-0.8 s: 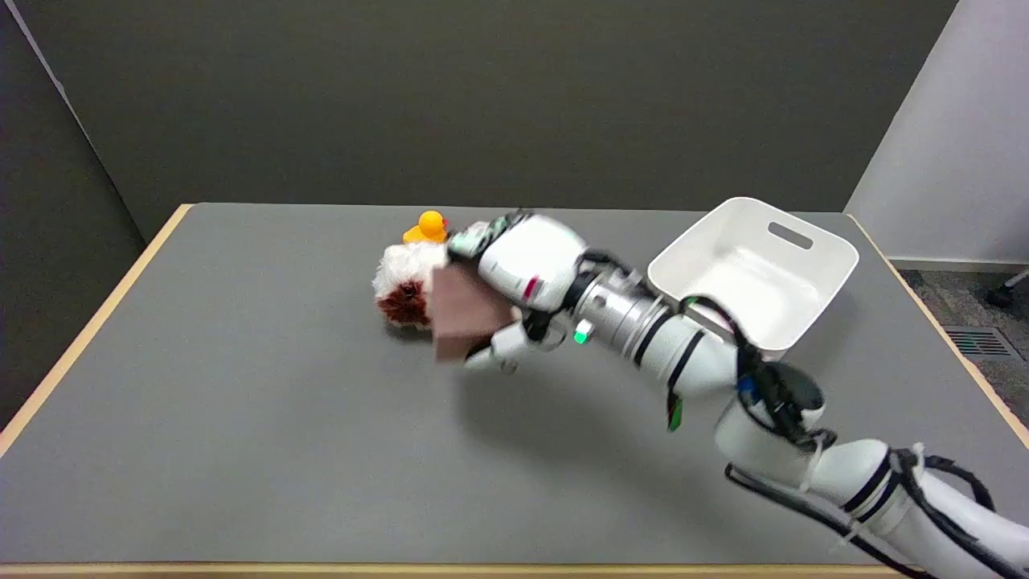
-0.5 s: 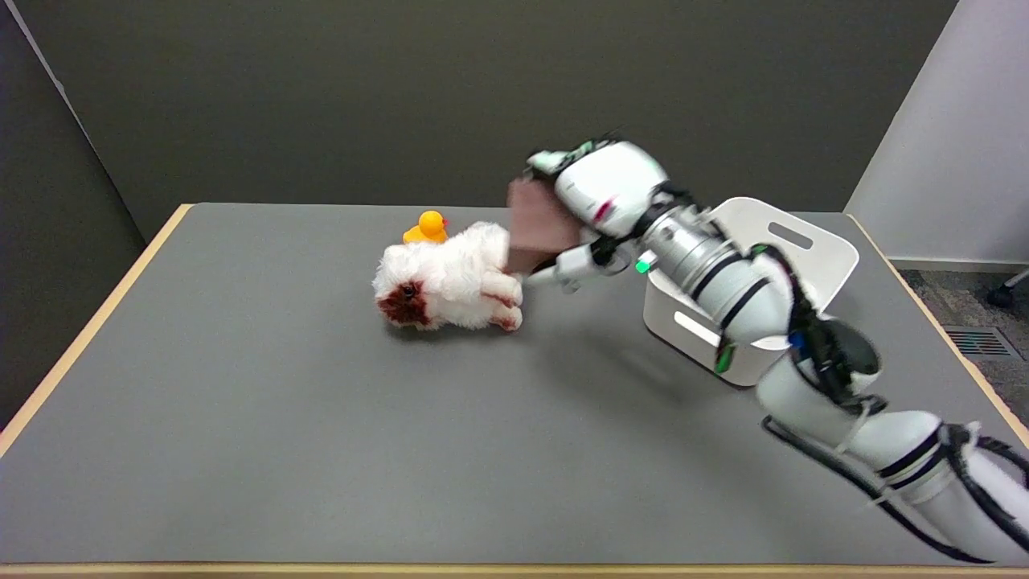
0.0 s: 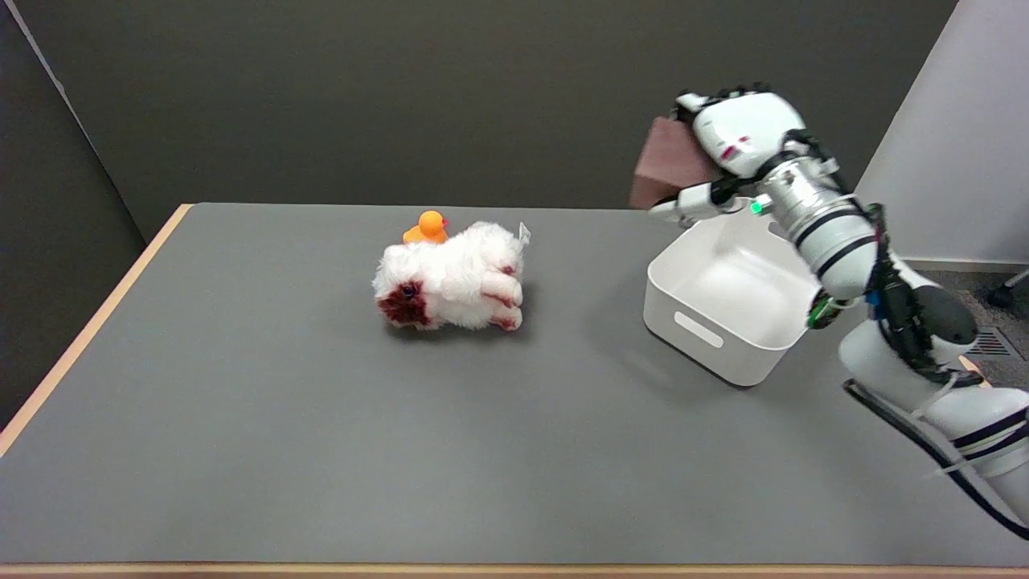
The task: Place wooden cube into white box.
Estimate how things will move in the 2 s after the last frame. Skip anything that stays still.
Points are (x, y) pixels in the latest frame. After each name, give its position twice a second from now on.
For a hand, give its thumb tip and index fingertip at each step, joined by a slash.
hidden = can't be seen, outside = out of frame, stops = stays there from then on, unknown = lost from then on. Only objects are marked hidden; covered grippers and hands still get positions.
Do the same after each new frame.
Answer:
brown wooden cube: (672, 166) (728, 190) (753, 252) (756, 278) (756, 289)
white five-fingered robot hand: (651, 212)/(674, 117) (704, 226)/(738, 147) (733, 278)/(767, 211) (732, 296)/(756, 227) (727, 301)/(743, 227)

